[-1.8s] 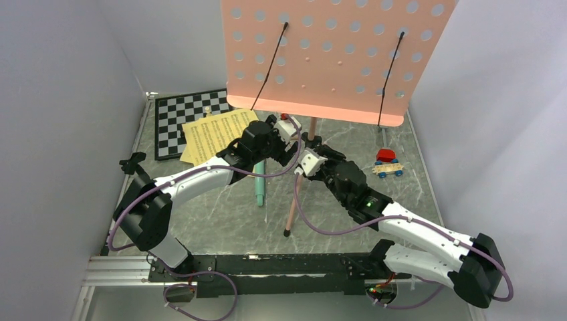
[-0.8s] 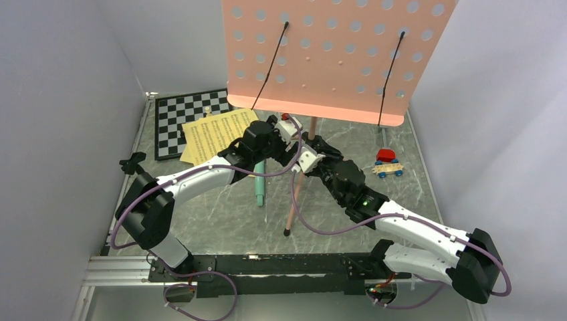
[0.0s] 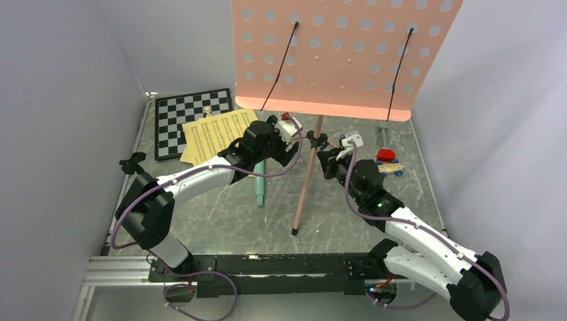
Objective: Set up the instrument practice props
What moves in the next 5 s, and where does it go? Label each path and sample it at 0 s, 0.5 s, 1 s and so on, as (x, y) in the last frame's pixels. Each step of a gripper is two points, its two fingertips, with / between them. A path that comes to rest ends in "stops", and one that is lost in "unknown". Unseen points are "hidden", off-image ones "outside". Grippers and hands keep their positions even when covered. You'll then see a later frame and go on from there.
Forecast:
robot's right gripper: (319, 151)/(319, 151) (327, 152)/(338, 147) (321, 156)/(335, 140) (318, 151)/(327, 137) (321, 144)/(322, 143) (323, 147)/(325, 146) (320, 144)/(322, 144) (316, 144)/(317, 145) (318, 146)/(318, 147) (319, 146)/(318, 148) (329, 146)/(325, 158)

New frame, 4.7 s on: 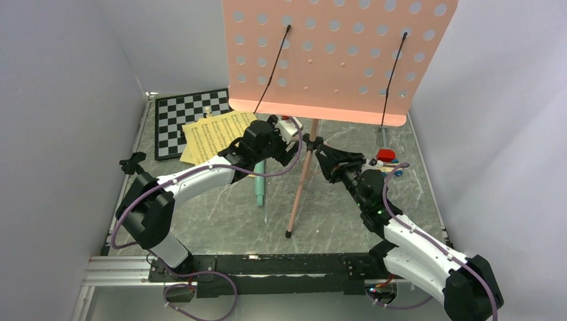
pink music stand: (331, 69) (339, 65) (346, 62) stops
teal toy microphone: (260, 176) (260, 176) (260, 176) (260, 176) (260, 176) (260, 176) (260, 176) (261, 176) (267, 176) (290, 178) (302, 181)
robot's left gripper: (282, 133)/(297, 150) (291, 128)/(305, 146) (305, 120)/(316, 138) (307, 116)/(318, 134) (256, 116)/(278, 127) (211, 144)/(237, 142) (181, 152)/(207, 144) (183, 153)/(210, 146) (187, 152)/(212, 145) stops
robot's right gripper: (322, 145)/(318, 153) (340, 148)/(339, 160) (349, 157)/(349, 168) (348, 161)/(351, 172) (337, 162)/(347, 168) (285, 163)/(300, 163) (232, 160)/(247, 161) (233, 147)/(246, 157) (238, 142)/(249, 154) (241, 135)/(250, 146) (240, 136)/(247, 143)

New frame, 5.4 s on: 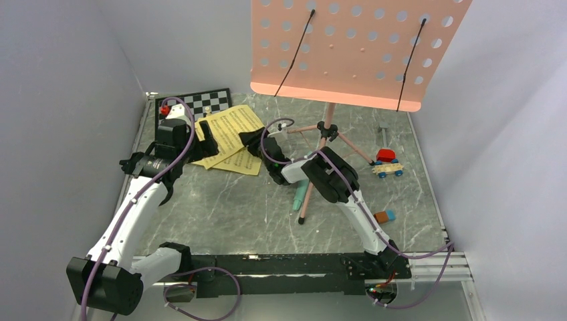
yellow music sheet: (230, 136) (236, 138) (249, 148) (284, 163) (324, 172) (343, 169) (340, 160) (319, 159) (314, 147) (336, 139) (361, 94)
robot's left gripper: (190, 150)/(216, 144) (191, 149)/(217, 144) (191, 142)/(217, 139) (204, 134)/(228, 134) (232, 125)/(249, 130) (241, 126)/(257, 132) (234, 124)/(252, 131) (195, 96)/(219, 106) (210, 74)/(229, 89) (243, 58)/(256, 78) (277, 52)/(290, 72)
robot's right gripper: (241, 134)/(246, 139) (250, 138)/(250, 138) (246, 140)/(246, 140) (305, 170)/(305, 170) (337, 168)/(337, 168) (362, 166)/(363, 166) (353, 167)/(353, 167) (307, 156)/(307, 156) (317, 153)/(317, 153) (355, 141)/(356, 141) (387, 87)/(387, 87)

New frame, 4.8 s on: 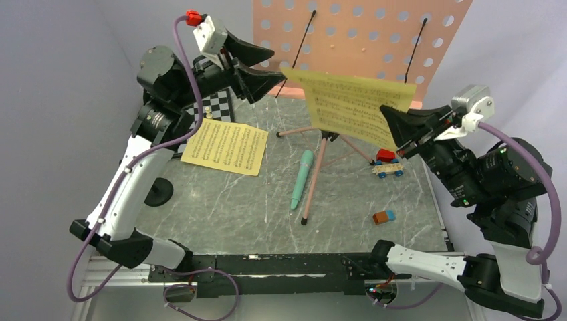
yellow music sheet: (355, 107) (369, 71) (380, 48) (368, 49) (361, 50) (359, 49) (343, 47) (321, 45) (312, 44) (312, 44) (307, 42)
robot's left gripper: (273, 53)/(285, 73) (286, 49)/(301, 70) (294, 53)/(309, 69) (292, 41)/(308, 56) (304, 36)/(315, 46) (307, 40)/(308, 41) (301, 42)/(302, 43) stops
robot's right gripper: (381, 103)/(381, 103) (407, 57)/(407, 57) (405, 43)/(405, 43) (392, 41)/(393, 41) (401, 35)/(401, 34) (398, 34)/(398, 34) (373, 33)/(373, 33) (353, 27)/(353, 27) (337, 25)/(337, 25) (349, 22)/(349, 22) (338, 20)/(339, 20)

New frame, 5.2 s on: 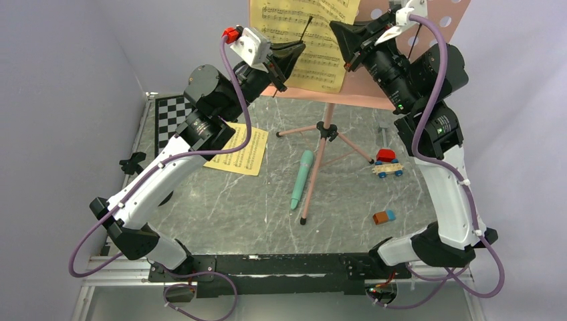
yellow music sheet: (225, 147) (225, 147) (225, 147) (225, 147) (225, 147) (225, 147) (225, 147) (225, 147) (225, 147) (226, 150) (223, 159)
robot's left gripper: (304, 43)/(304, 43) (295, 37)/(306, 46) (232, 55)/(250, 63) (199, 114)/(218, 114) (197, 137)/(218, 134) (184, 146)/(207, 140) (188, 152)/(211, 147) (190, 153)/(212, 148) (192, 156)/(214, 151) stops
robot's right gripper: (333, 21)/(334, 21) (332, 22)/(341, 17) (376, 62)/(407, 51) (326, 144)/(347, 135) (276, 183)/(293, 172) (229, 155)/(244, 144) (236, 144)/(250, 133) (236, 137)/(251, 126) (235, 136)/(250, 126) (236, 141)/(249, 131) (241, 162)/(253, 152)

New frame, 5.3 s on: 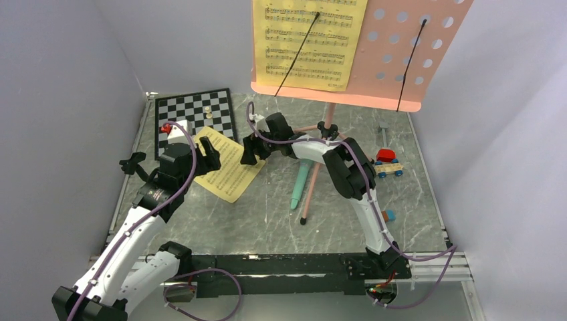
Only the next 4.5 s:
yellow music sheet: (221, 164) (218, 165) (214, 169) (214, 168) (239, 160) (289, 156) (322, 159) (326, 166) stops
robot's left gripper: (196, 157)/(217, 153) (196, 157)/(218, 153) (196, 157)/(218, 153) (196, 157)/(217, 153) (191, 150)/(214, 146) (225, 152)/(243, 151) (259, 149)/(273, 150) (278, 151)/(289, 154) (287, 155)/(295, 158) (292, 154)/(292, 154)
robot's right gripper: (241, 163)/(252, 155) (237, 160)/(245, 155) (236, 160)/(240, 158) (237, 165)/(237, 165) (245, 153)/(245, 153) (320, 156)/(320, 156) (353, 168)/(353, 168) (365, 172)/(365, 172) (362, 172)/(362, 172) (359, 174)/(359, 174)

